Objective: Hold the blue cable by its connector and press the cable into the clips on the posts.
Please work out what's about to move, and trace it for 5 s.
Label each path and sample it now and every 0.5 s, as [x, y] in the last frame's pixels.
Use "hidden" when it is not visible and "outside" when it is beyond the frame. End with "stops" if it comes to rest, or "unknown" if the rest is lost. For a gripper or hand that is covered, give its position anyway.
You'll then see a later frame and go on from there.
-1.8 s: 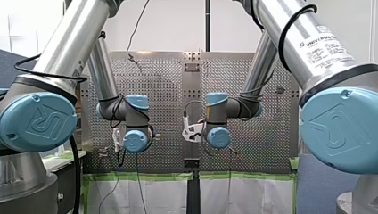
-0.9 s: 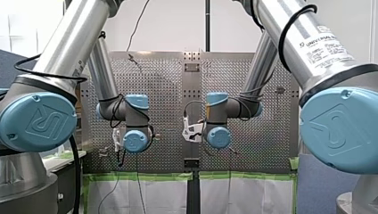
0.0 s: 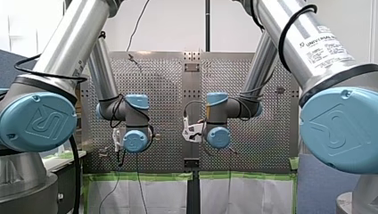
blue cable: [138, 173] [138, 173] [138, 173] [138, 173] [138, 173] [138, 173] [138, 173] [138, 173] [136, 172] [133, 170] [131, 167]
robot's left gripper: [149, 130] [149, 130] [149, 130] [149, 130] [149, 130] [149, 130] [149, 130] [149, 130] [147, 130] [144, 124] [142, 120]
robot's right gripper: [201, 127] [201, 127] [201, 127] [201, 127] [201, 127] [201, 127] [201, 127] [201, 127] [201, 128] [191, 138] [192, 140]

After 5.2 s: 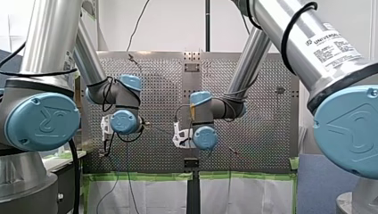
blue cable: [130, 166] [134, 159] [136, 148] [137, 137] [134, 133] [131, 131] [128, 129] [123, 128] stops
robot's left gripper: [139, 124] [142, 119] [141, 102] [138, 79] [132, 68] [126, 65] [121, 55] [114, 56] [115, 58] [117, 60] [118, 62]
robot's right gripper: [197, 137] [192, 114] [189, 86] [190, 68] [185, 71] [181, 60] [176, 59] [175, 57] [178, 58] [182, 58] [186, 59]

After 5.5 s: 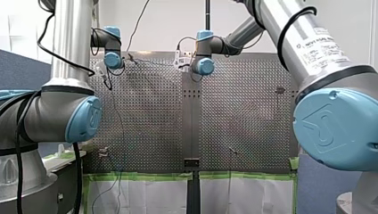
blue cable: [122, 127] [124, 126] [125, 126] [127, 126] [131, 126] stops
robot's left gripper: [120, 63] [120, 64] [117, 65] [120, 65] [119, 65] [123, 54] [126, 55] [127, 54] [128, 54] [136, 53] [140, 54]

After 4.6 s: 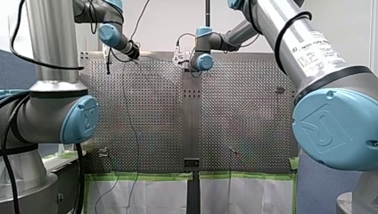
robot's left gripper: [137, 54] [140, 55] [140, 58] [141, 57] [142, 56] [141, 56] [142, 60] [151, 74] [162, 91] [164, 107] [164, 118]
robot's right gripper: [183, 62] [183, 62] [183, 62] [183, 62] [183, 63] [184, 64] [185, 71] [189, 83] [196, 93] [199, 100] [207, 110]

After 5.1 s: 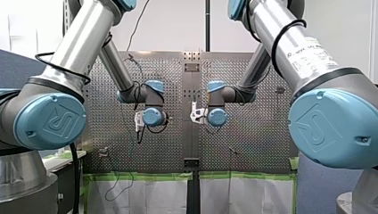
blue cable: [133, 126] [137, 129] [144, 134] [149, 136] [153, 135] [155, 133] [156, 132] [157, 131] [159, 130] stops
robot's left gripper: [164, 119] [171, 127] [181, 135] [194, 144] [200, 156] [203, 172] [211, 168] [214, 162] [216, 158] [218, 154] [222, 160]
robot's right gripper: [208, 116] [214, 140] [225, 163] [239, 184] [250, 170] [254, 154] [256, 161] [260, 159] [263, 155] [267, 151] [269, 151]

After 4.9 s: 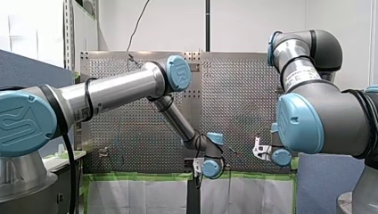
robot's left gripper: [221, 161] [224, 156] [222, 154] [220, 151] [217, 148] [215, 149] [211, 146] [211, 149] [218, 153] [231, 162] [232, 156]
robot's right gripper: [270, 151] [271, 149] [271, 147] [271, 146] [271, 150] [271, 146] [274, 140] [270, 140] [266, 140] [264, 141] [263, 141]

